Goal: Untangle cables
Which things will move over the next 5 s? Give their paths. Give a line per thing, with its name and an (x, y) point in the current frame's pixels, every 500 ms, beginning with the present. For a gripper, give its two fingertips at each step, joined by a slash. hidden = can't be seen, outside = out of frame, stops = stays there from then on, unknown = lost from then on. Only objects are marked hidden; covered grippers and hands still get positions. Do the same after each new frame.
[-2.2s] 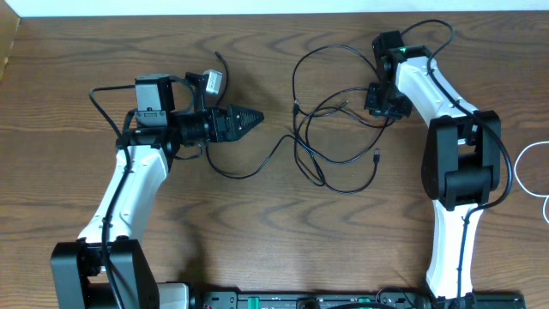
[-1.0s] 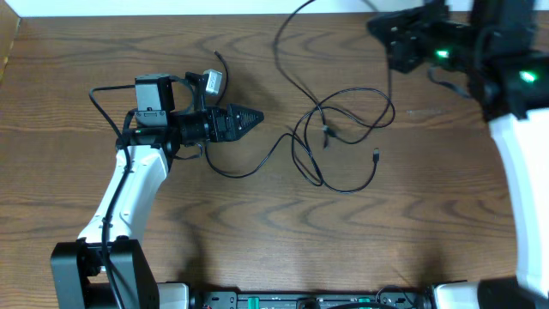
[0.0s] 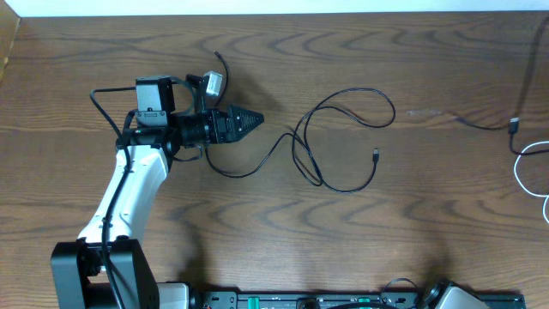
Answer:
short black cable: (518, 112) (511, 127) (505, 154) (523, 156) (518, 152) (516, 139) (516, 127) (516, 126) (516, 125) hidden (516, 125)
robot's left gripper: (244, 118)/(262, 118) (244, 120)/(262, 119) (244, 123)/(262, 121) (244, 124)/(262, 122) (256, 127)/(274, 127) (257, 127)/(275, 127) (258, 127)/(276, 128) (258, 127)/(276, 128) (250, 121)/(267, 124) (221, 117)/(245, 121) (163, 118)/(191, 108)
robot's right gripper: outside outside outside outside outside outside outside outside (537, 33)/outside (463, 50)/(519, 52) (329, 114)/(369, 111)

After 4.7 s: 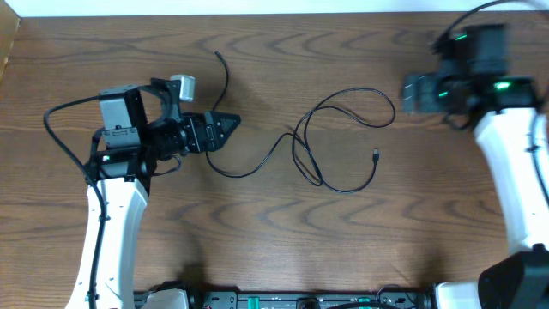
long black cable: (307, 138) (307, 138) (307, 138) (307, 138) (307, 138) (307, 135) (297, 131) (323, 92) (377, 60) (440, 54) (475, 59)
robot's left gripper: (212, 116)/(238, 119) (155, 119)/(182, 109) (158, 118)/(184, 108) (161, 117)/(186, 108) (162, 115)/(187, 107) (162, 115)/(187, 107) (163, 116)/(188, 107) (164, 117)/(188, 108) (165, 118)/(189, 109) (168, 119)/(191, 110) (170, 119)/(192, 111)
robot's right gripper: (402, 92)/(448, 91) (304, 130)/(343, 127) (288, 152)/(325, 148) (286, 159)/(323, 154) (289, 164)/(325, 158) (301, 157)/(301, 157) (288, 150)/(288, 150) (320, 75)/(320, 75) (424, 10)/(424, 10) outside outside

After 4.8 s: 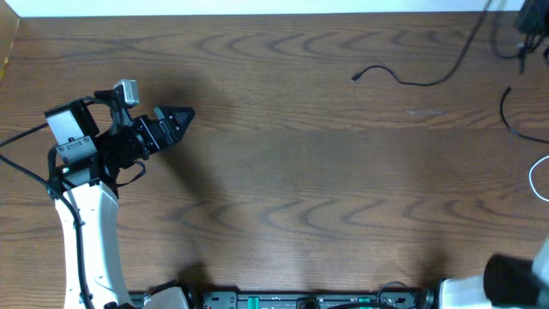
long black cable: (463, 52) (498, 75) (510, 80) (507, 75) (506, 71) (506, 72) (511, 76) (515, 80) stops
robot's left gripper: (170, 120)/(192, 111) (166, 113)/(191, 110) (173, 114)/(198, 112) (212, 120)/(238, 126) (218, 122)/(245, 133) (218, 122)/(245, 133) (218, 122)/(245, 133) (218, 123)/(245, 134) (199, 119)/(232, 125) (184, 121)/(222, 125) (171, 153)/(213, 158)
robot's right gripper: outside outside outside outside outside outside outside outside outside (543, 75)/outside (434, 150)/(484, 159)

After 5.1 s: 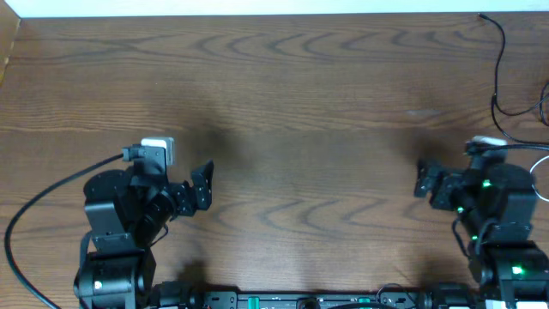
robot's left gripper: (169, 157)/(212, 163) (175, 174)/(216, 177) (184, 172)/(223, 179) (189, 167)/(226, 174) (179, 166)/(218, 170) (156, 167)/(198, 165) (154, 168)/(199, 164) (154, 168)/(199, 164) (154, 168)/(199, 164) (151, 171)/(196, 167) (146, 189)/(193, 185)
robot's right gripper: (420, 160)/(469, 167) (406, 163)/(457, 170) (414, 151)/(463, 155) (410, 151)/(458, 153) (412, 151)/(461, 154) (414, 151)/(462, 154) (413, 160)/(461, 163) stops

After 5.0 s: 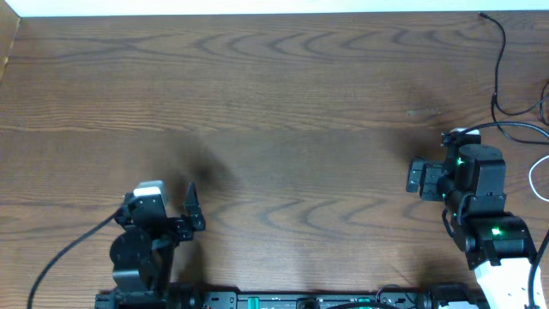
robot's left gripper: (146, 189)/(193, 185) (152, 194)/(197, 191) (156, 185)/(199, 181) (155, 177)/(197, 172) stops
robot's right gripper: (413, 161)/(461, 164) (413, 161)/(461, 164) (413, 161)/(461, 164) (413, 161)/(461, 164) (413, 161)/(461, 164) (413, 161)/(461, 164) (413, 161)/(461, 164) (414, 158)/(463, 161) (422, 160)/(472, 163) (418, 170)/(467, 174) (417, 170)/(464, 174)

